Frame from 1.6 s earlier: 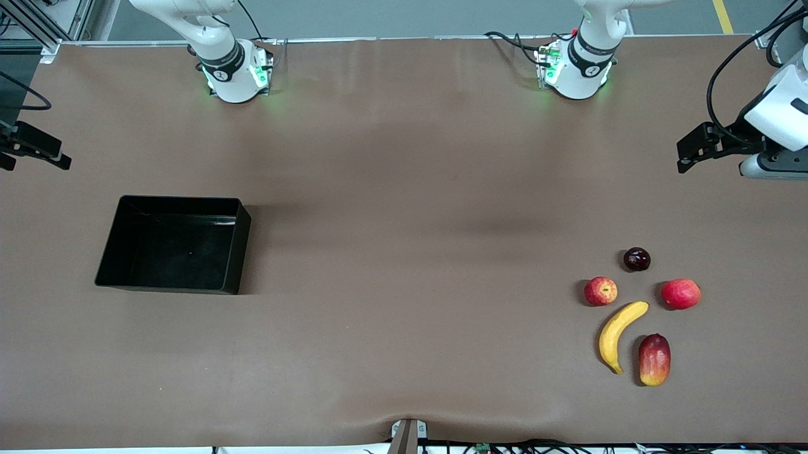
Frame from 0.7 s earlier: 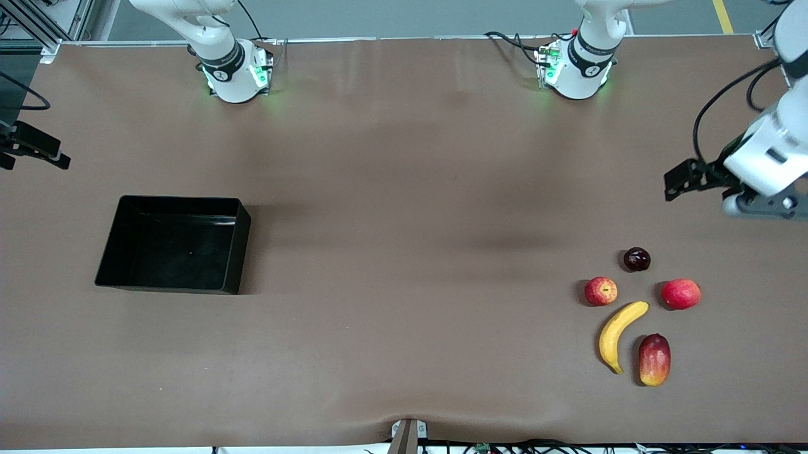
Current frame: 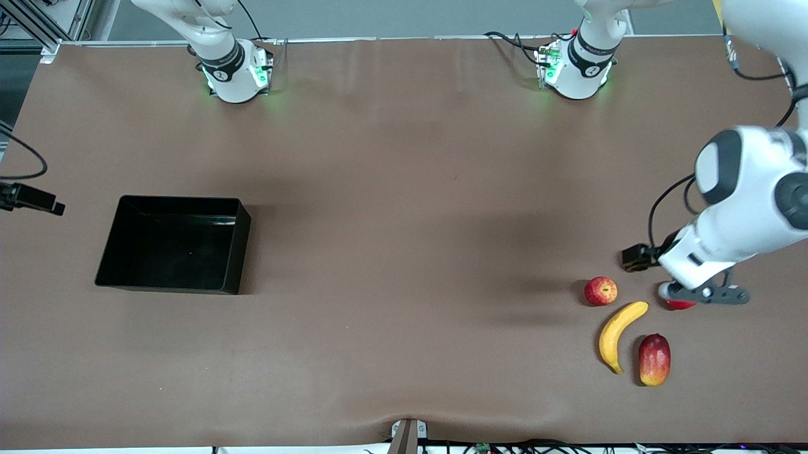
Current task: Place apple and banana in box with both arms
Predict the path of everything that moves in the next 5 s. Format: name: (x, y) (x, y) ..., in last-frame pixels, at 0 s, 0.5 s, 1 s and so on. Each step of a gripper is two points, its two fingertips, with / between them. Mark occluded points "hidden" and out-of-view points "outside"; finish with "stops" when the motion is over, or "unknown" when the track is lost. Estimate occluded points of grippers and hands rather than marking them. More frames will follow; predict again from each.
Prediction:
black box: (173, 245) (173, 245) (173, 245) (173, 245) (174, 243) (182, 237) (239, 237) (338, 238) (388, 238) (414, 238) (425, 238)
red-yellow apple: (601, 291) (601, 291) (601, 291) (601, 291) (600, 292) (609, 296) (621, 286) (634, 269) (634, 259) (627, 251) (606, 248)
robot's left gripper: (627, 266)/(670, 270) (605, 290)/(643, 292) (591, 296)/(626, 298) (586, 295)/(614, 297) (586, 295)/(610, 296) (597, 301)/(622, 302) (605, 292)/(632, 294) (623, 271)/(652, 273) (618, 262)/(648, 263) (611, 253)/(640, 254) (592, 250)/(621, 249)
robot's right gripper: (14, 206)/(60, 210) (21, 214)/(62, 220) (53, 244)/(90, 246) (87, 245)/(119, 245) (110, 238)/(116, 238) (121, 234)/(123, 234) (166, 239)/(168, 239) (274, 237)/(276, 236) (355, 231)/(357, 231) (344, 241)/(361, 242) (210, 260)/(253, 261)

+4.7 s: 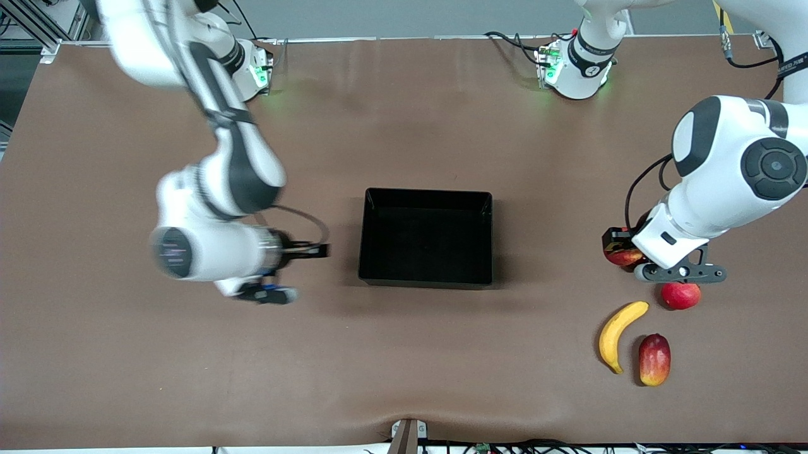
red-yellow apple: (624, 248) (593, 248) (562, 248) (532, 247) (506, 242) (480, 236) (454, 231) stops
robot's left gripper: (608, 251)/(638, 252) (570, 252)/(598, 251) (546, 254)/(574, 253) (519, 251)/(546, 252) (450, 235)/(475, 236) (438, 233)/(461, 232) (437, 234)/(461, 232) (430, 238)/(463, 235) (454, 241)/(494, 237) (534, 269)/(577, 274) (579, 296)/(617, 311)
robot's right gripper: (297, 248)/(325, 249) (151, 251)/(195, 252) (1, 197)/(50, 198) outside/(42, 194) outside/(49, 180) outside/(39, 178) outside/(45, 173) stops

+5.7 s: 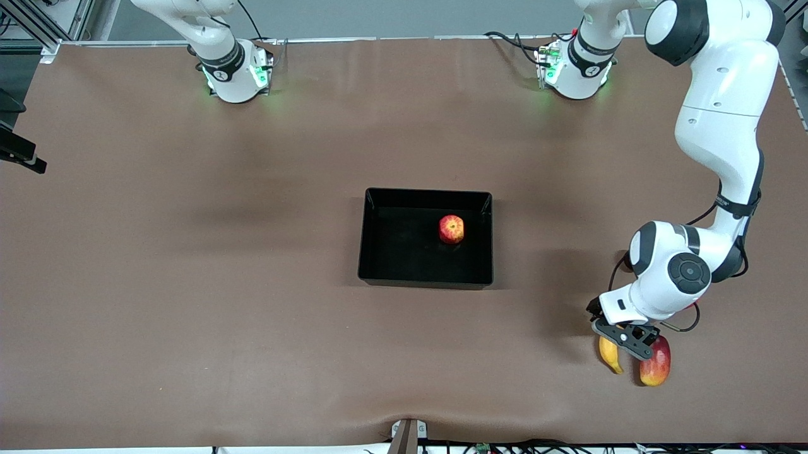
yellow banana: (619, 335) (614, 338) (577, 323) (514, 295) (440, 254) (400, 241) stops
robot's left gripper: (593, 320)/(626, 340) (605, 333)/(618, 341) (586, 323)/(600, 332) (506, 290)/(521, 295) (415, 242)/(430, 244) (383, 241)/(397, 242) (387, 245)/(400, 246) (384, 248)/(404, 249) (423, 277)/(463, 272) (556, 254)/(603, 244) (653, 207)/(709, 201)
robot's right gripper: outside/(43, 169) outside/(42, 169) outside/(42, 169) outside/(41, 169) outside/(37, 168) outside/(38, 168) (10, 171)/(61, 166) outside/(48, 154) outside/(40, 142) stops

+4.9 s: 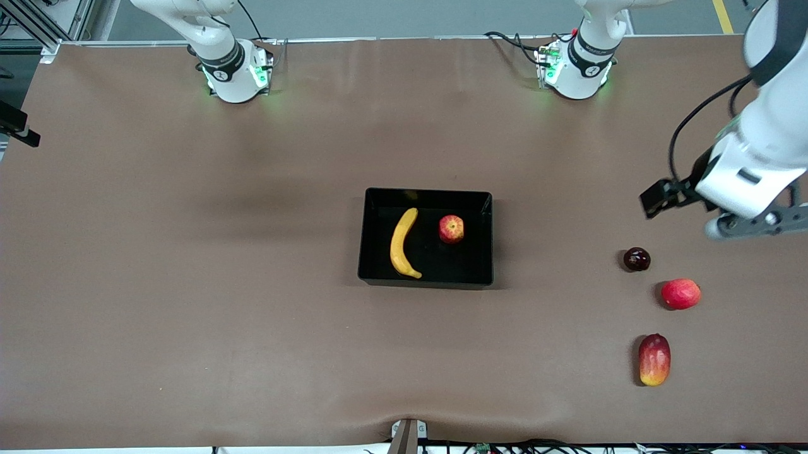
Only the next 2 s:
robot's left gripper: (647, 215)/(701, 208) (679, 166)/(734, 163) (678, 138)/(733, 137) (671, 140)/(726, 136) (672, 142)/(726, 138)

